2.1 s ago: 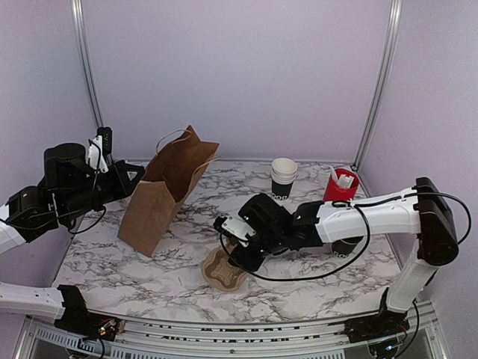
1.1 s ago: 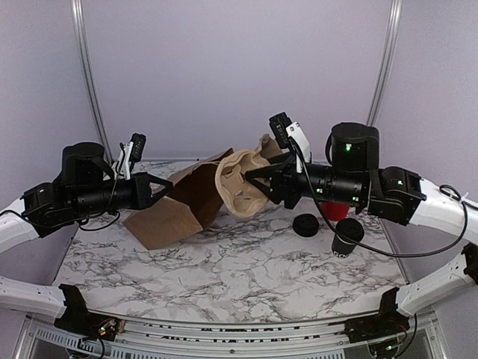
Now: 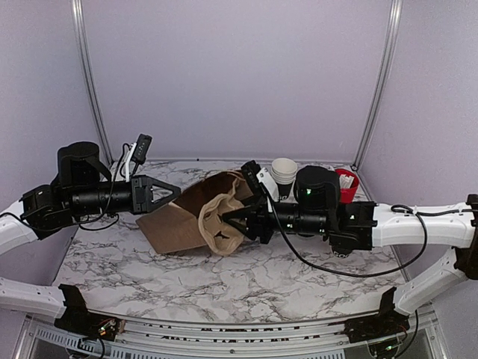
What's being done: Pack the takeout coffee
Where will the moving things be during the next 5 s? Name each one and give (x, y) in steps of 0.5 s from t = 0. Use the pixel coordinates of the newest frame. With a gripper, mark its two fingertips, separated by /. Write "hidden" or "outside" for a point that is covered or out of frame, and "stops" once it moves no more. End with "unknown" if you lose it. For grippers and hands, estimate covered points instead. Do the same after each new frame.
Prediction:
brown paper bag: (196, 212) (198, 218) (198, 222) (196, 220) (189, 219) (183, 217) (180, 215) (179, 214) (180, 211) (181, 207) (181, 204)
cardboard cup carrier: (225, 218) (224, 216) (222, 214) (213, 209) (199, 208) (186, 211) hidden hidden hidden hidden hidden
robot's left gripper: (180, 192)/(180, 192) (185, 205)/(185, 205) (185, 200)/(185, 200) (187, 191)/(187, 191) (182, 186)/(182, 186) (157, 179)/(157, 178) (143, 171)/(152, 163) (144, 178)/(153, 177) (147, 178)/(148, 178) stops
robot's right gripper: (224, 217)/(231, 208) (226, 215)/(235, 208) (227, 212)/(237, 205) (224, 203)/(235, 196) (212, 209)/(226, 201) (188, 200)/(201, 192) (183, 201)/(195, 193) (178, 205)/(197, 192) (172, 190)/(199, 172) (186, 179)/(216, 161) (205, 166)/(237, 151)

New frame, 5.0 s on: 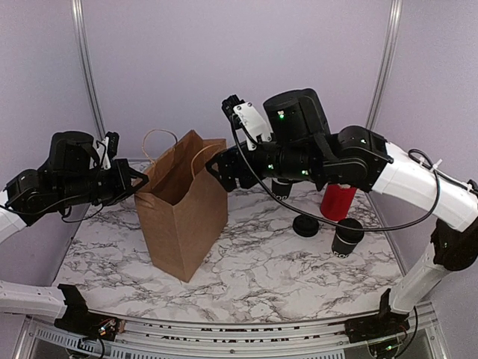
brown paper bag: (181, 203) (179, 203) (176, 207) (174, 208) (174, 208) (174, 208) (174, 208) (180, 210) (186, 211) (190, 212) (190, 212)
robot's left gripper: (146, 179)/(147, 179) (143, 177)/(147, 174) (129, 177)/(144, 165) (109, 176)/(131, 160) (88, 177)/(114, 161) (100, 215)/(123, 199) (123, 258)/(144, 243) (143, 264)/(163, 250) (156, 269)/(177, 256) (140, 255)/(161, 240) (118, 209)/(140, 195)
robot's right gripper: (207, 166)/(238, 151) (226, 179)/(257, 165) (232, 188)/(264, 174) (240, 190)/(273, 177) (249, 195)/(283, 183) (272, 195)/(306, 186) (289, 215)/(320, 207) (291, 222)/(323, 215) (288, 227)/(319, 219) (288, 226)/(320, 219) (302, 220)/(334, 218)

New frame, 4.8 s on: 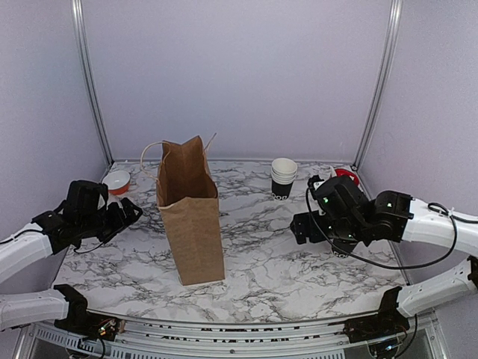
black lidded coffee cup: (347, 238) (347, 238) (347, 238) (347, 238) (347, 238) (347, 238) (346, 238) (346, 237) (339, 236) (329, 236) (314, 234)
robot's left gripper: (120, 227)/(141, 211) (122, 200)/(146, 191) (116, 193)/(141, 188) (113, 193)/(139, 188) (114, 193)/(139, 189) (114, 194)/(140, 190) stops
robot's right gripper: (292, 225)/(323, 220) (331, 211)/(361, 217) (343, 218)/(369, 223) (342, 222)/(367, 226) (341, 223)/(365, 227) (339, 226)/(363, 229) (338, 226)/(362, 228) (339, 226)/(360, 228) (335, 226)/(355, 227) (324, 223)/(345, 223) (309, 226)/(330, 224)

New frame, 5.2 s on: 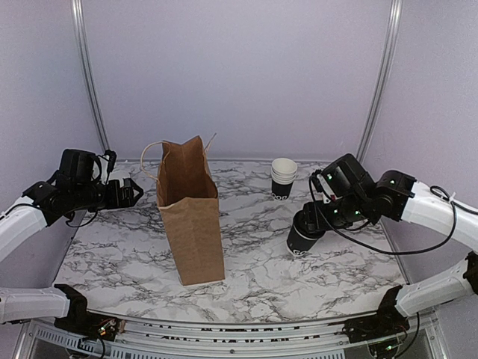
brown paper bag: (190, 212) (190, 212) (190, 212) (190, 212) (155, 201) (149, 210) (160, 220) (194, 217) (243, 212) (241, 214) (231, 218)
black lidded coffee cup: (305, 233) (299, 228) (294, 223) (289, 218) (292, 217) (297, 212) (293, 194) (273, 179) (251, 174) (250, 186) (228, 197)
robot's left gripper: (117, 196)/(142, 192) (118, 192)/(137, 183) (124, 172)/(138, 165) (144, 162)/(151, 160) (132, 124)/(133, 124) (184, 174)/(185, 174) (194, 181)/(195, 181) (216, 166)/(217, 166) (238, 140)/(239, 140) (238, 156)/(239, 156) (221, 185)/(221, 185)
robot's right gripper: (300, 222)/(321, 220) (288, 214)/(310, 212) (283, 211)/(304, 207) (284, 209)/(305, 205) (287, 207)/(308, 203) (292, 206)/(313, 202) (299, 184)/(320, 183) (267, 163)/(287, 164) (248, 166)/(267, 168) (242, 184)/(261, 183) (217, 186)/(238, 181)

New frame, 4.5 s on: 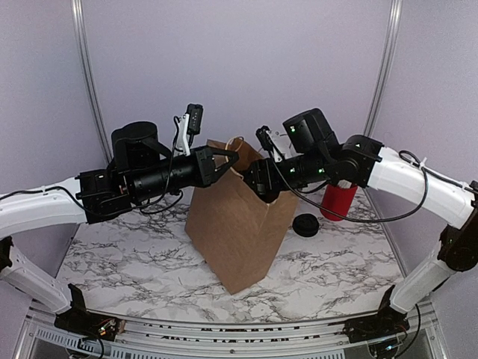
brown paper bag: (240, 215) (230, 218) (227, 220) (224, 221) (223, 221) (224, 221) (227, 221) stops
black lidded coffee cup: (250, 187) (226, 198) hidden hidden hidden hidden hidden hidden hidden hidden hidden
robot's left gripper: (237, 156)/(238, 156) (219, 186)/(219, 186) (178, 180)/(178, 180) (180, 183)/(180, 183) (187, 190)/(187, 190) (184, 191)/(185, 191) (184, 193)/(184, 193) (184, 194)/(185, 194) stops
robot's right gripper: (240, 184)/(259, 183) (216, 187)/(237, 182) (212, 220)/(232, 207) (216, 233)/(233, 218) (215, 233)/(232, 218) (217, 230)/(235, 214) (227, 244)/(244, 228) (228, 248)/(245, 232) (227, 249)/(244, 234) stops

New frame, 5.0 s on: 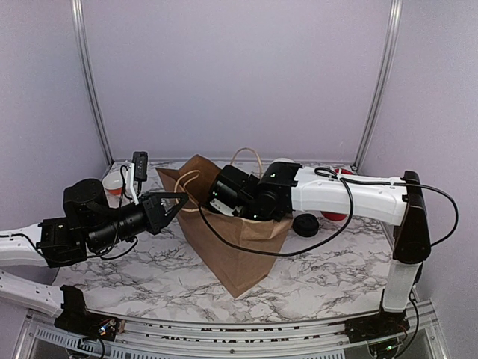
robot's right gripper: (225, 250)/(242, 235) (225, 250)/(242, 235) (225, 250)/(242, 235) (225, 250)/(243, 235) (221, 254)/(247, 233) (220, 251)/(247, 230) (218, 243)/(246, 221) (217, 239)/(245, 217) (216, 234)/(245, 213) (216, 229)/(246, 208) (217, 228)/(247, 207)

